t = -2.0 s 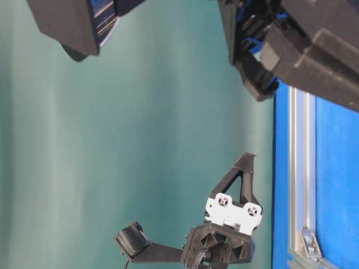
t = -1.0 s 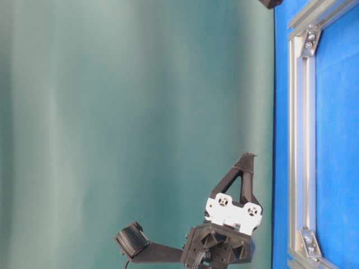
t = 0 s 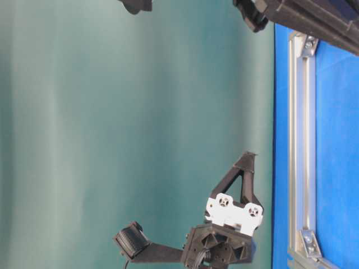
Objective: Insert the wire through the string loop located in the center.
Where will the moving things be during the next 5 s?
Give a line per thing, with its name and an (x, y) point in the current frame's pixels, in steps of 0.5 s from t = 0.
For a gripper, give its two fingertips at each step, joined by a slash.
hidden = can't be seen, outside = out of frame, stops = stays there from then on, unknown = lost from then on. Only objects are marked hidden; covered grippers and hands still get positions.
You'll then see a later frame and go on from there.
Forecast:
left gripper: (253, 153)/(255, 154) (253, 153)/(255, 154) (253, 153)/(255, 154) (253, 153)/(255, 154) (253, 153)/(255, 154) (253, 153)/(255, 154) (262, 154)/(264, 155) (292, 166)/(295, 167) (341, 193)/(345, 196) (354, 199)/(358, 203) (348, 195)/(358, 211)

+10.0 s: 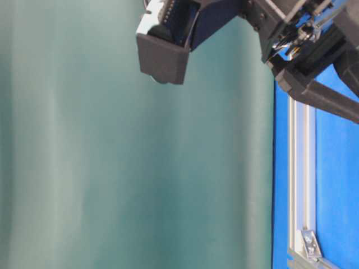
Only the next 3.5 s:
right gripper: outside outside outside (309, 124)/(341, 98) (276, 124)/(314, 98) stops

